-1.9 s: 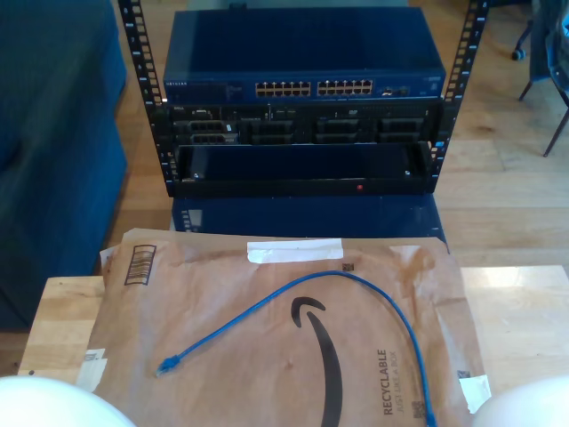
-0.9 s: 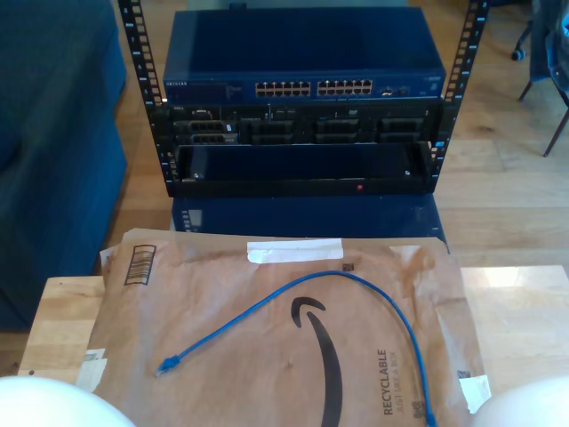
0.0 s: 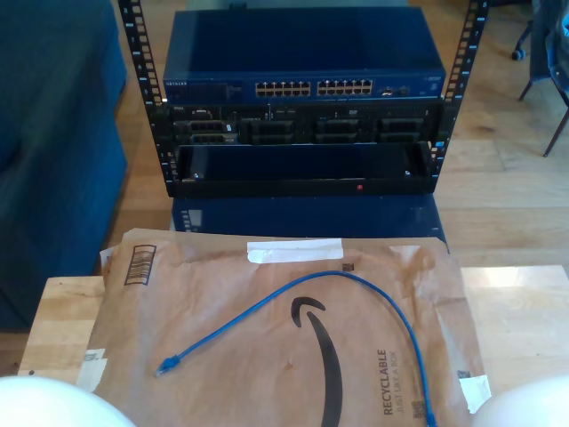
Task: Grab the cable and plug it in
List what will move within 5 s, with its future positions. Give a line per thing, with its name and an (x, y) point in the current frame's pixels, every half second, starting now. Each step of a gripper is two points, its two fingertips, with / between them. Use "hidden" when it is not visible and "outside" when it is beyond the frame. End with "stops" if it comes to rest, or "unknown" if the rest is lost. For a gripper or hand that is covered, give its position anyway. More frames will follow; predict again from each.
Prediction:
robot's left gripper: outside outside outside outside outside (1, 398)/(23, 336) (15, 395)/(34, 335) (24, 394)/(41, 335) (43, 401)/(57, 344) (47, 407)/(60, 351) (46, 406)/(60, 350)
robot's right gripper: outside outside outside outside outside (416, 271)/(441, 327) (337, 247)/(366, 304) (246, 232)/(276, 282) (209, 290)/(237, 336) (192, 335)/(219, 376) (190, 335)/(209, 365)

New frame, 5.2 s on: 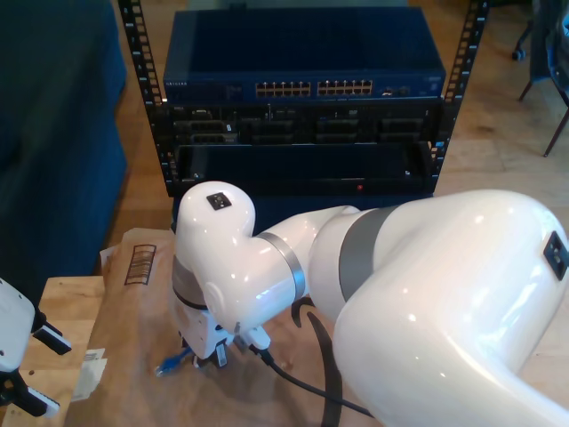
blue ethernet cable: (325, 273) (326, 274) (333, 271) (365, 267) (422, 275) (408, 302) (323, 312) (299, 302) stops
robot's left gripper: (46, 406)/(59, 350) (46, 406)/(60, 350) (47, 406)/(59, 349) (67, 378)/(77, 323) (198, 297)/(203, 247) (221, 251)/(224, 203) (239, 242)/(242, 193) (185, 261)/(190, 209) (49, 330)/(57, 278) (10, 395)/(21, 343) (18, 408)/(28, 356)
robot's right gripper: (191, 338)/(203, 357) (197, 347)/(198, 350) (195, 342)/(196, 344) (267, 260)/(268, 263) (393, 211)/(394, 213) (389, 139)/(389, 142) (383, 152)/(383, 154) (384, 143)/(384, 170) (262, 219)/(274, 262) (185, 297)/(198, 340) (159, 305)/(171, 344)

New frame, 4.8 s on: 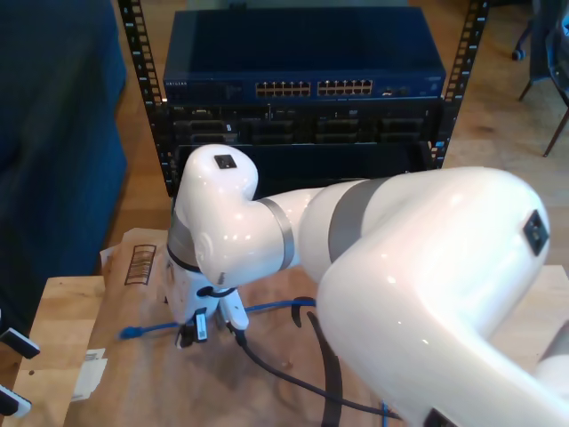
blue ethernet cable: (299, 302) (299, 302) (299, 302) (299, 302) (297, 299) (396, 294) (457, 303) (468, 292) (471, 288) (469, 300) (466, 297)
robot's left gripper: (16, 406)/(26, 354) (19, 409)/(28, 357) (19, 408)/(27, 356) (19, 407)/(27, 356) (18, 405)/(25, 353) (31, 404)/(39, 354) (130, 333)/(137, 285) (237, 284)/(244, 240) (306, 211)/(313, 163) (323, 210)/(338, 160) (332, 208)/(347, 164)
robot's right gripper: (175, 298)/(188, 339) (154, 301)/(166, 342) (164, 298)/(175, 337) (161, 307)/(167, 331) (161, 325)/(162, 329) (277, 267)/(278, 271) (368, 249)/(368, 253) (389, 202)/(389, 207) (396, 199)/(396, 204) (392, 209)/(391, 214) (390, 203)/(390, 208)

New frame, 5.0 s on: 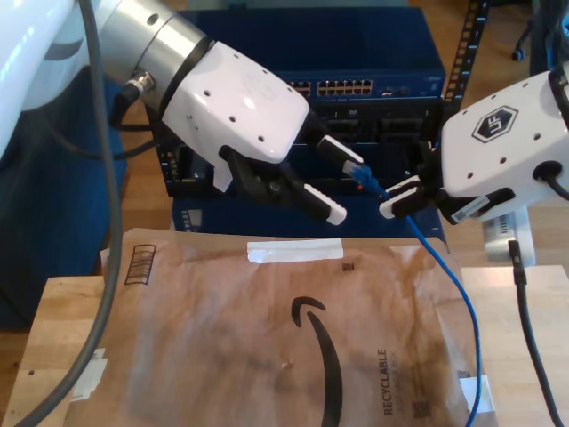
blue ethernet cable: (466, 297) (463, 300) (461, 302) (457, 304) (451, 303) (444, 303) (441, 297) (441, 288) (440, 279) (451, 267) (462, 254)
robot's left gripper: (332, 208)/(347, 164) (342, 200)/(350, 175) (347, 195)/(351, 180) (329, 188)/(332, 173) (329, 189)/(332, 173) (327, 188)/(330, 173) (326, 184)/(328, 169) (324, 192)/(324, 186) (317, 172)/(317, 166) (285, 132)/(287, 129) (293, 120)/(297, 117)
robot's right gripper: (390, 203)/(390, 208) (390, 204)/(390, 209) (390, 205)/(389, 210) (383, 212)/(383, 217) (364, 216)/(364, 221) (365, 215)/(365, 219) (366, 209)/(366, 213) (367, 208)/(366, 213) (393, 132)/(386, 194) (380, 17)/(384, 119) (388, 28)/(397, 142)

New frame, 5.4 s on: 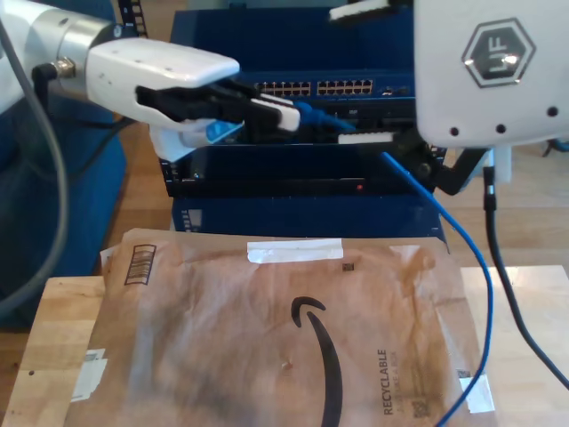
blue ethernet cable: (470, 244) (488, 224) (491, 221) (493, 217) (483, 222) (477, 225) (484, 218) (500, 222) (519, 250) (539, 278) (548, 302)
robot's left gripper: (286, 117)/(290, 115) (272, 85)/(277, 84) (267, 88)/(273, 88) (265, 92)/(272, 91) (263, 95)/(270, 95) (260, 92)/(267, 91) (260, 95)/(268, 94) (206, 73)/(255, 74) (121, 148)/(136, 134) outside outside
robot's right gripper: (340, 23)/(349, 134) (343, 5)/(344, 119) (310, 34)/(313, 132) (306, 62)/(306, 108) (299, 66)/(300, 107) (293, 73)/(294, 107) (289, 85)/(290, 98) (266, 93)/(266, 105) (427, 149)/(427, 157) (490, 245)/(490, 252) (505, 286)/(505, 293)

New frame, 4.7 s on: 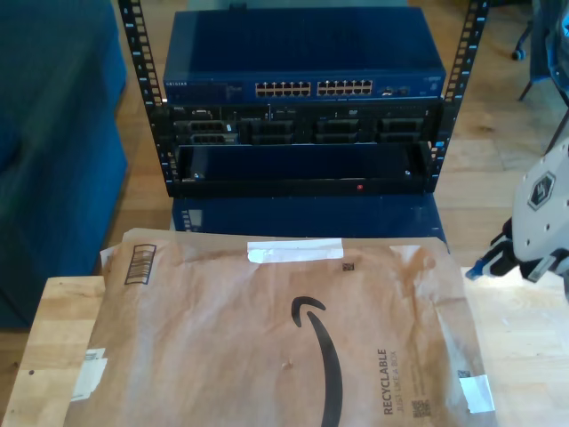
blue ethernet cable: (547, 289) (548, 311) (550, 332) (551, 320) (534, 268) (505, 271) (500, 271) (494, 271) (493, 262) (453, 227) (453, 209)
robot's right gripper: (498, 263)/(497, 270) (506, 309)/(506, 317) (510, 318)/(510, 326) (510, 297)/(510, 305) (469, 200)/(468, 209) (401, 208)/(401, 216) (407, 215)/(407, 223) (396, 210)/(397, 217) (403, 180)/(402, 187) (349, 137)/(348, 143) (370, 104)/(370, 109)

